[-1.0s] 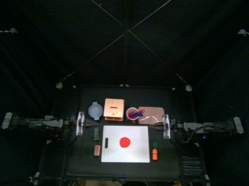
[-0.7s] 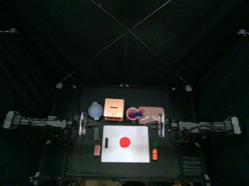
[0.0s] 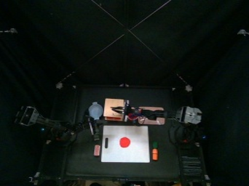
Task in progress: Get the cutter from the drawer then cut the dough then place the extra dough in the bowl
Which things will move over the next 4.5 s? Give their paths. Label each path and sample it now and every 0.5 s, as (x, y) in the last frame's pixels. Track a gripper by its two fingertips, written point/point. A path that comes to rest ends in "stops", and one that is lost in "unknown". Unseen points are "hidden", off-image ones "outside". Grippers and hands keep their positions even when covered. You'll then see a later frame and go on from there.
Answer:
wooden drawer with red front: (114, 114) (114, 114) (114, 114) (114, 114) (114, 114) (114, 114) (114, 114) (113, 116) (113, 119) (113, 121)
left gripper: (103, 123)/(104, 124) (105, 125)/(105, 125) (107, 125)/(107, 127) (111, 120)/(113, 124) (114, 119)/(116, 123) (115, 120)/(117, 123) (115, 122)/(116, 123) (115, 124)/(116, 125) (115, 126)/(116, 127) (115, 129)/(115, 130)
right gripper: (110, 107)/(111, 109) (107, 109)/(107, 110) (107, 109)/(107, 110) (106, 110)/(106, 111) (106, 110)/(106, 111) (107, 110)/(107, 111) (107, 110)/(107, 111) stops

